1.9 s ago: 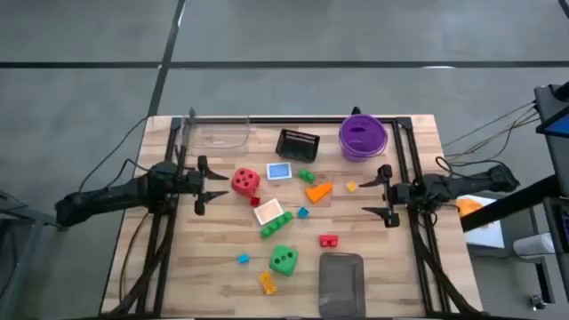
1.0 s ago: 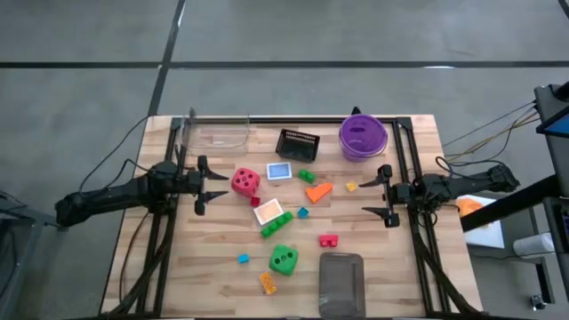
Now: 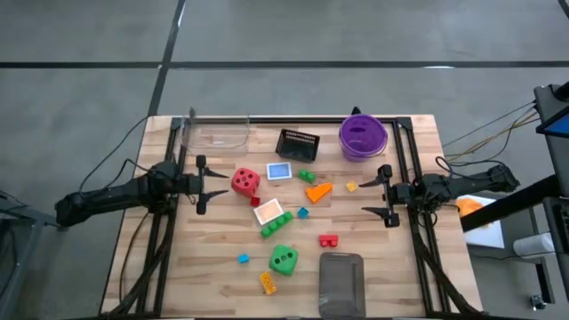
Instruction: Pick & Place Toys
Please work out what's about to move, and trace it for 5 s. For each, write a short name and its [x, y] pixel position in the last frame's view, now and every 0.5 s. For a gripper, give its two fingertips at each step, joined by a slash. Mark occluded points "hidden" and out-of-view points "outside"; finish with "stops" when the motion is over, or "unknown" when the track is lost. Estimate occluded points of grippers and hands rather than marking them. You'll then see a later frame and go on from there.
orange wedge block: [318, 191] [318, 191] [318, 191] [318, 191] [318, 191] [318, 191] [318, 191] [318, 191] [318, 190] [310, 186] [291, 176]
robot's left gripper: [229, 178]/[229, 191] [229, 178]/[229, 191] [229, 177]/[229, 189] [228, 175]/[228, 187] [227, 169]/[228, 185] [226, 164]/[229, 186] [225, 163]/[228, 186] [225, 166]/[228, 187] [225, 167]/[227, 184] [226, 166]/[227, 181] [235, 163]/[236, 175]
robot's right gripper: [361, 208]/[358, 187] [361, 208]/[359, 187] [366, 204]/[362, 183] [363, 195]/[361, 176] [347, 192]/[350, 174] [330, 198]/[332, 180] [322, 199]/[320, 181] [326, 201]/[324, 185] [324, 196]/[324, 189] [314, 192]/[314, 184] [294, 170]/[297, 163]

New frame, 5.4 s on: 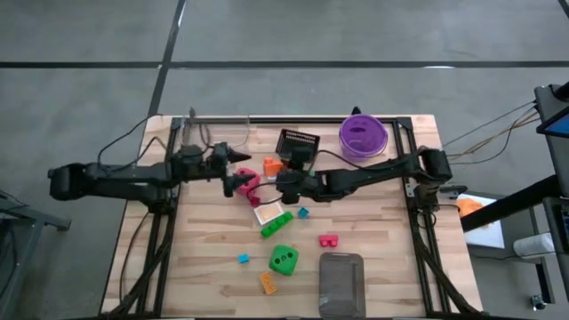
orange wedge block: [275, 167] [273, 165] [271, 163] [271, 162] [271, 162] [257, 155] [239, 147] [221, 139] [218, 138] [228, 138] [230, 138]
robot's left gripper: [253, 157]/[257, 176] [263, 158]/[268, 174] [263, 157]/[269, 171] [265, 162]/[267, 167] [265, 163]/[266, 168] [256, 161]/[258, 168] [236, 160]/[238, 167] [215, 139]/[220, 144] [212, 139]/[218, 144] [210, 136]/[224, 146] [231, 157]/[237, 173]
robot's right gripper: [281, 169]/[283, 161] [280, 165]/[282, 158] [276, 167]/[279, 160] [275, 168]/[277, 161] [274, 179]/[280, 160] [276, 191]/[280, 173] [275, 208]/[274, 190] [303, 211]/[301, 197] stops

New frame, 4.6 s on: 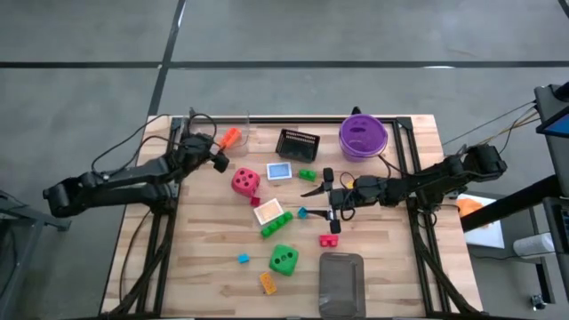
small blue block: [243, 259] [243, 259] [243, 259] [243, 259] [243, 259] [243, 259] [244, 258] [246, 251] [249, 214] [233, 162] [220, 132]
robot's left gripper: [212, 136]/[226, 146] [235, 167]/[238, 184] [234, 217]/[229, 237] [240, 234]/[237, 255] [248, 253]/[244, 274] [246, 247]/[244, 267] [245, 254]/[245, 260] [252, 257]/[251, 262] [252, 212]/[252, 218] [233, 140]/[236, 143] [219, 130]/[226, 133]

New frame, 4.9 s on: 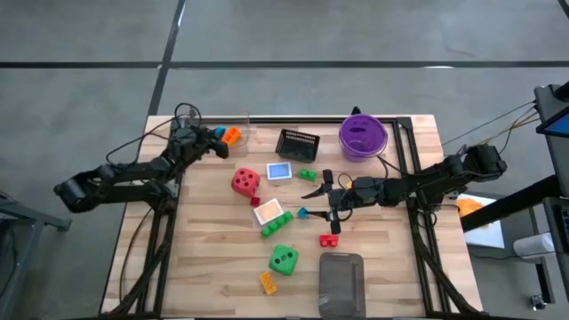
small blue block: [220, 132] hidden hidden [206, 146] stops
robot's left gripper: [220, 130]/[225, 132] [218, 131]/[231, 137] [240, 144]/[247, 155] [253, 200]/[250, 218] [245, 232]/[238, 253] [258, 258]/[249, 278] [267, 270]/[254, 287] [273, 272]/[259, 288] [275, 275]/[261, 290] [274, 272]/[263, 283] [270, 274]/[264, 280]

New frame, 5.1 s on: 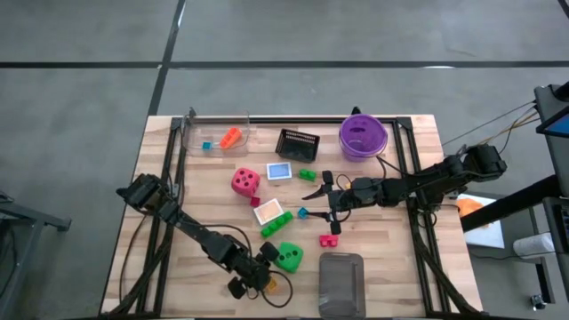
yellow-orange toy brick: [268, 283] [267, 277] [259, 235] [247, 187] [223, 133] [218, 131] [217, 135] [217, 140] stops
robot's left gripper: [269, 274]/[264, 280] [265, 268]/[260, 275] [260, 260]/[256, 268] [244, 181]/[247, 188] [218, 131]/[224, 133] [217, 132]/[225, 136] [225, 130]/[236, 138] [254, 181]/[255, 200] [252, 201]/[250, 220] [257, 195]/[254, 213] [256, 193]/[253, 208]

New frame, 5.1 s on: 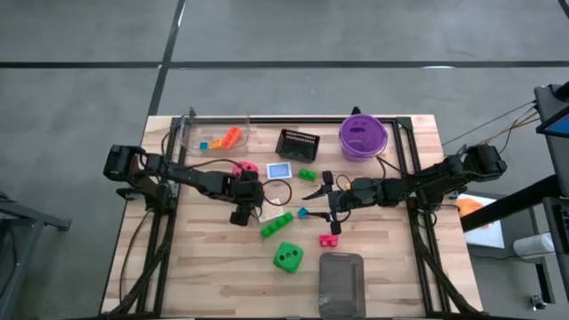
small dark red cube: hidden hidden hidden [269, 208] [253, 176] [230, 138] hidden hidden hidden hidden hidden
robot's left gripper: [256, 194]/[253, 207] [255, 197]/[254, 204] [257, 201]/[256, 208] [267, 204]/[267, 211] [260, 180]/[261, 187] [227, 131]/[232, 135] [218, 129]/[230, 136] [241, 139]/[248, 152] [252, 171]/[252, 190] [250, 190]/[248, 209] [245, 201]/[241, 220]
robot's right gripper: [304, 213]/[303, 200] [304, 213]/[303, 200] [304, 213]/[303, 200] [305, 214]/[303, 200] [305, 214]/[303, 200] [304, 213]/[303, 200] [305, 213]/[303, 200] [304, 214]/[302, 201] [298, 211]/[298, 200] [306, 222]/[304, 205] [307, 225]/[302, 208]

